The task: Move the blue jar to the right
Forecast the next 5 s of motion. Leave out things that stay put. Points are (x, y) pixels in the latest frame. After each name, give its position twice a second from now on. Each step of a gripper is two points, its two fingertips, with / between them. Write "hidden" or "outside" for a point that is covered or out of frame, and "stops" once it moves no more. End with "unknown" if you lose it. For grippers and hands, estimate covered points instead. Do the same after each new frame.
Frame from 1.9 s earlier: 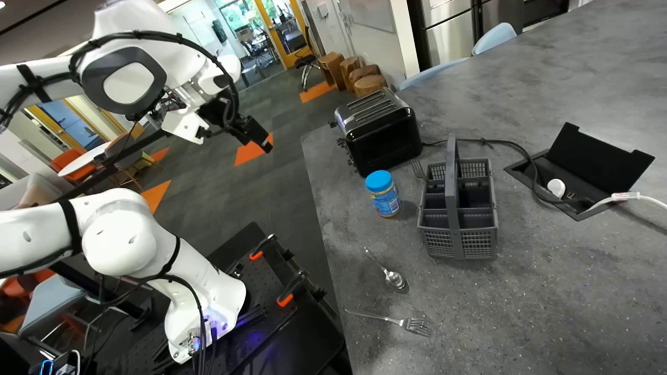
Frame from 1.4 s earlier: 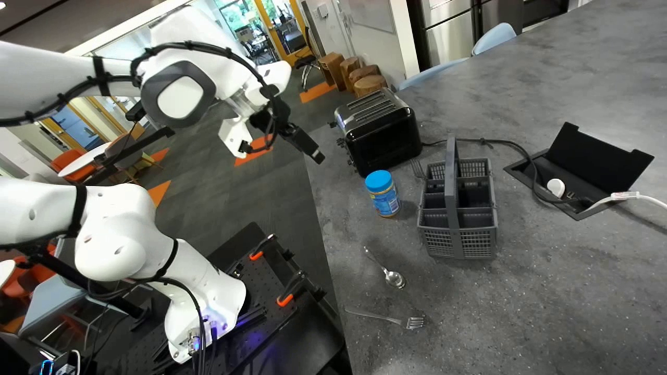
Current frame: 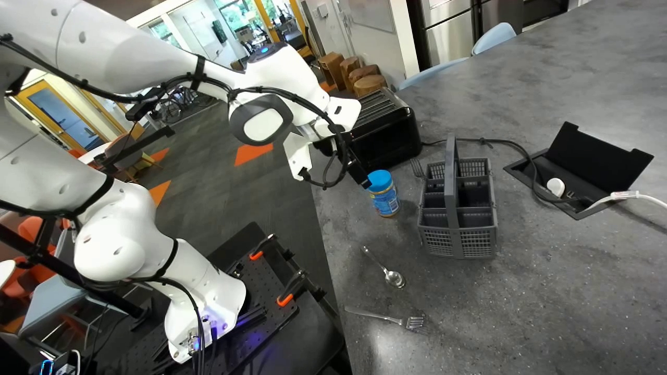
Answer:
blue jar: (382, 194) (382, 194) (382, 194) (382, 194) (382, 194) (382, 194) (383, 194) (384, 194) (375, 190) (351, 185) (343, 205)
gripper: (369, 185)/(355, 166) (370, 182)/(359, 164) (376, 185)/(366, 168) (380, 187)/(371, 170) (381, 189)/(372, 173) (381, 193)/(372, 177) (387, 198)/(378, 180) (387, 197)/(380, 183) (379, 190)/(371, 176) (350, 183)/(341, 170) (336, 211)/(335, 188)

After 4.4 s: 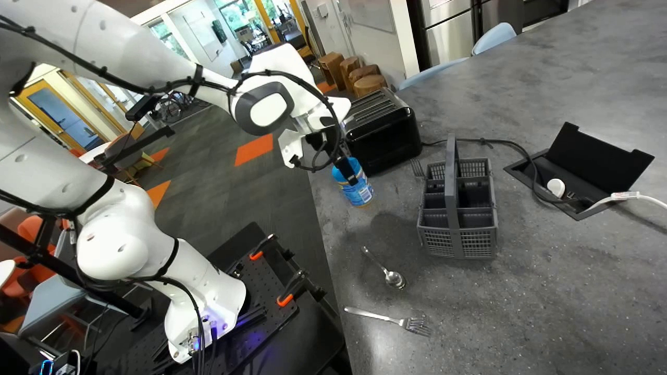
blue jar: (352, 181) (344, 201) (346, 232) (349, 241) (401, 314) (424, 314) (443, 302) (459, 294) (465, 298) (470, 302) (470, 302)
gripper: (355, 183)/(346, 170) (337, 202)/(334, 182) (333, 249)/(340, 215) (335, 250)/(343, 216) (374, 332)/(395, 283) (442, 334)/(457, 285) (450, 314)/(460, 273) (445, 305)/(453, 268) (451, 306)/(459, 270) (464, 316)/(473, 271) (461, 294)/(470, 249)

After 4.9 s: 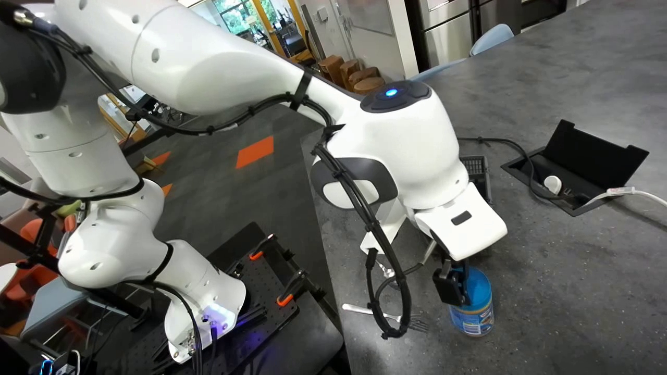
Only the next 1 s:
gripper: (467, 303)/(476, 257) (435, 278)/(446, 234) (404, 263)/(421, 217)

